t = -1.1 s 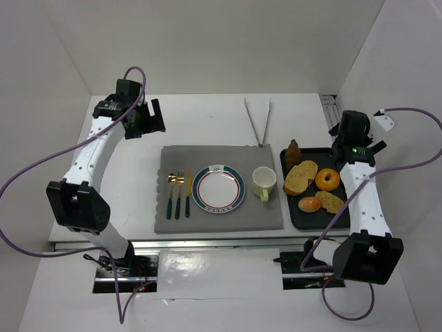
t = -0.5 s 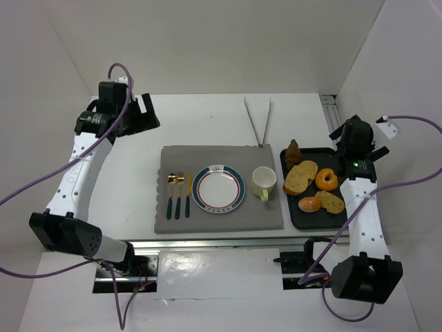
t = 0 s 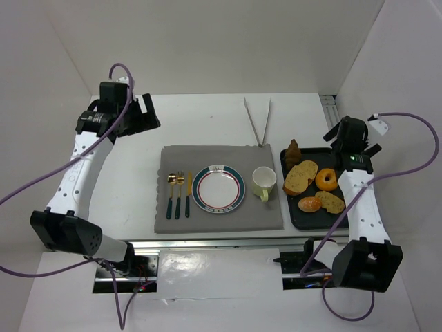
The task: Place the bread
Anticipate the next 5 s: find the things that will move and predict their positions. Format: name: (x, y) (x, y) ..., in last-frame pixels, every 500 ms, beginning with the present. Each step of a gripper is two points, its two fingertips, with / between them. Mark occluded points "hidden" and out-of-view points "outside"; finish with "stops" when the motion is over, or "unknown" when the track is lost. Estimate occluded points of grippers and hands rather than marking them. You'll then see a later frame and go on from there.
metal tongs: (258, 122) (258, 122) (258, 122) (258, 122) (257, 118) (271, 125) (309, 161) (329, 165) (329, 167) (328, 168) (310, 150)
orange bagel: (327, 180) (327, 180) (327, 180) (327, 180) (327, 180) (327, 180) (327, 180) (327, 180) (327, 180) (328, 178) (305, 152)
robot's left gripper: (135, 129)/(159, 123) (138, 132)/(161, 127) (139, 132)/(162, 126) (142, 133)/(164, 128) (143, 133)/(165, 128) (143, 133)/(165, 127) (151, 127)/(172, 122) (159, 133)/(180, 130) stops
robot's right gripper: (337, 136)/(355, 154) (286, 104)/(308, 111) (256, 124)/(275, 125) (249, 130)/(267, 130) (254, 123)/(256, 123) (270, 96)/(273, 97) (316, 161)/(320, 163) (315, 175)/(325, 181) (318, 175)/(327, 181) (318, 181)/(323, 184) (324, 160)/(328, 162)

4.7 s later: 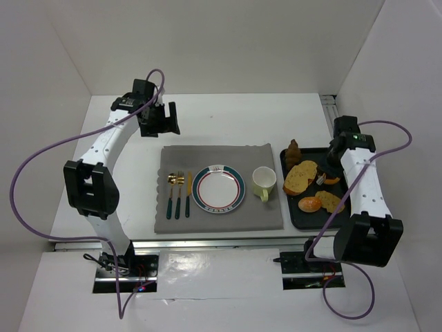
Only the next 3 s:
metal tongs: (331, 165) (291, 137) (250, 162) (234, 176) (245, 143) (259, 116) (266, 122)
orange bagel: (329, 175) (284, 131) (237, 158) (226, 183) (226, 187) stops
robot's left gripper: (158, 136)/(179, 132) (154, 136)/(175, 132) (145, 135)/(167, 130) (144, 135)/(166, 130) (144, 135)/(167, 130) (146, 133)/(168, 128) (148, 133)/(170, 128)
robot's right gripper: (321, 175)/(325, 177) (299, 135)/(303, 136) (241, 167)/(245, 167) (232, 189)/(245, 185) (238, 147)/(251, 144) (254, 121)/(266, 121) (260, 110)/(281, 112)

